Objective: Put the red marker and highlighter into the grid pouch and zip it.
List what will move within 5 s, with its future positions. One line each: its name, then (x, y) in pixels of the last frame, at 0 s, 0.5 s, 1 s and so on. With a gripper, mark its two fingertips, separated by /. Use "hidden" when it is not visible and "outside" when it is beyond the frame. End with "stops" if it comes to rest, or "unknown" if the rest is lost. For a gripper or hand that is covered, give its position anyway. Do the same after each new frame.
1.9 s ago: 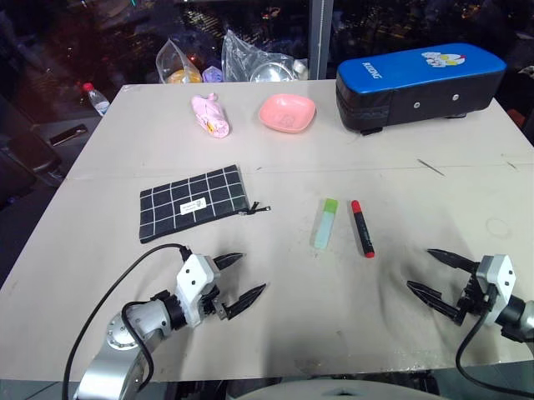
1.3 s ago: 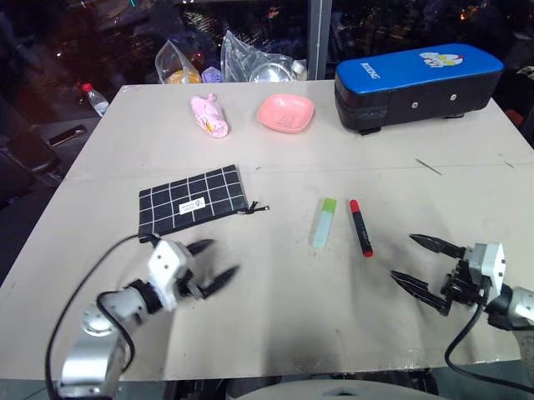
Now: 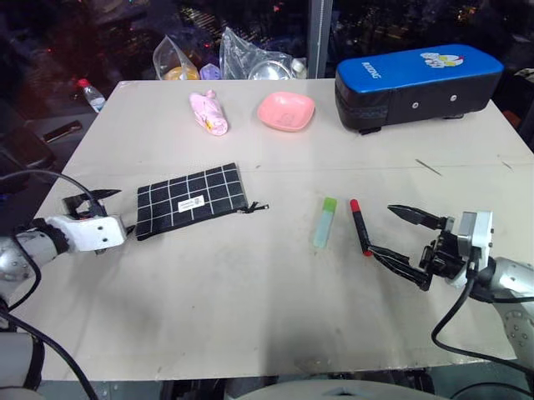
black grid zipper pouch: (193, 202) (212, 196) (236, 186) (253, 172) (260, 164) (286, 167) (313, 174) (321, 179) (320, 186) (317, 185) (311, 185)
left gripper: (122, 191)/(136, 226) (163, 189)/(174, 223) (201, 187)/(210, 218) (232, 183)/(239, 206) (241, 186)/(245, 193) (259, 183)/(261, 188) (275, 186)/(276, 191) (281, 189)/(284, 196) (281, 184)/(292, 211) (295, 183)/(306, 209) (297, 182)/(307, 205)
right gripper: (368, 248)/(387, 207) (367, 245)/(385, 203) (365, 245)/(384, 204) (363, 244)/(385, 203) (363, 241)/(386, 200) (352, 220)/(378, 184) (357, 196)/(387, 166) (365, 177)/(383, 162) (369, 169)/(373, 166) (365, 168)/(370, 165) (359, 168)/(363, 164)

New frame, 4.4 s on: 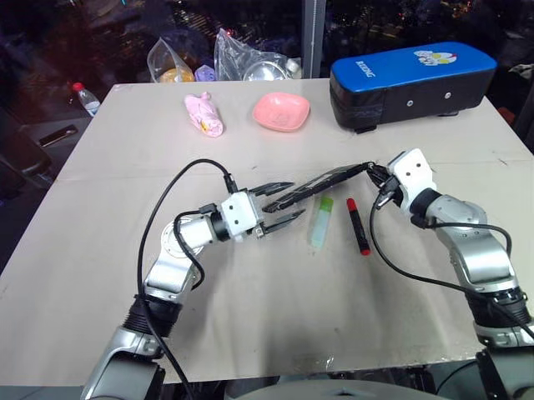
black grid zipper pouch: (319, 185) (311, 186) (311, 182) (311, 178) (314, 177) (316, 177) (318, 177) (317, 177) (318, 174) (323, 173) (324, 171)
left gripper: (295, 183)/(305, 210) (297, 182)/(308, 206) (297, 183)/(304, 199) (296, 185)/(300, 193) (299, 187)/(300, 191) (300, 188)/(302, 192) (301, 187)/(303, 191) (301, 184)/(304, 188) (303, 180)/(305, 184) (302, 177)/(305, 181) (307, 177)/(309, 181)
right gripper: (367, 168)/(371, 165) (359, 167)/(363, 163) (359, 172)/(363, 169) (360, 177)/(364, 174) (356, 175)/(359, 173) (351, 169)/(354, 166) (344, 173)/(347, 170) (329, 179)/(332, 176) (305, 189)/(309, 185) (296, 188)/(299, 184) (321, 182)/(330, 167)

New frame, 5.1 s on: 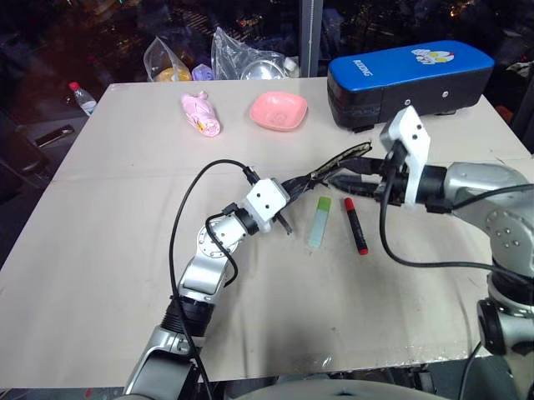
black grid zipper pouch: (325, 170) (329, 170) (318, 175) (308, 165) (306, 161) (315, 167) (326, 175) (334, 179) (331, 175) (308, 161) (291, 154)
red and black marker: (360, 227) (360, 227) (360, 227) (360, 227) (358, 226) (372, 202) (390, 172) (357, 179) hidden hidden hidden
left gripper: (308, 177)/(310, 181) (314, 177)/(315, 182) (311, 182)/(313, 187) (296, 173)/(298, 178) (293, 169)/(296, 174) (299, 174)/(301, 179) (306, 181)/(307, 185) (316, 184)/(317, 188) (311, 174)/(313, 178) (291, 159)/(293, 164) (277, 151)/(279, 156)
right gripper: (327, 181)/(338, 163) (344, 168)/(348, 162) (325, 188)/(338, 160) (333, 192)/(359, 157) (348, 238)/(371, 224) (379, 217)/(391, 209) (415, 176)/(415, 170) (373, 179)/(372, 173) (361, 175)/(369, 155) (328, 208)/(347, 195) (309, 233)/(327, 229)

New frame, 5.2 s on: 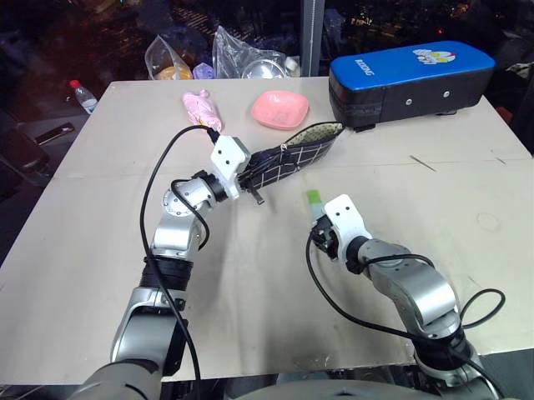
black grid zipper pouch: (292, 156) (295, 158) (324, 168) (327, 167) (334, 168) (335, 177) (335, 178) (334, 177) (330, 169) (324, 158) (318, 163)
green-capped highlighter: (318, 216) (371, 186) (370, 157) (333, 172) (327, 175) hidden hidden hidden hidden hidden hidden
left gripper: (277, 152)/(279, 157) (281, 155)/(283, 160) (309, 173)/(310, 177) (320, 178)/(321, 182) (322, 172)/(324, 177) (324, 173)/(326, 178) (326, 174)/(328, 179) (324, 173)/(325, 177) (317, 165)/(319, 170) (308, 155)/(310, 160) (300, 163)/(302, 168)
right gripper: (315, 233)/(326, 229) (378, 205)/(386, 197) (390, 166)/(390, 150) (350, 175)/(351, 155) (346, 177)/(351, 131) (341, 180)/(350, 152) (323, 195)/(328, 180) (326, 182)/(328, 177) (348, 179)/(357, 173) (374, 174)/(390, 167) (389, 188)/(412, 175)

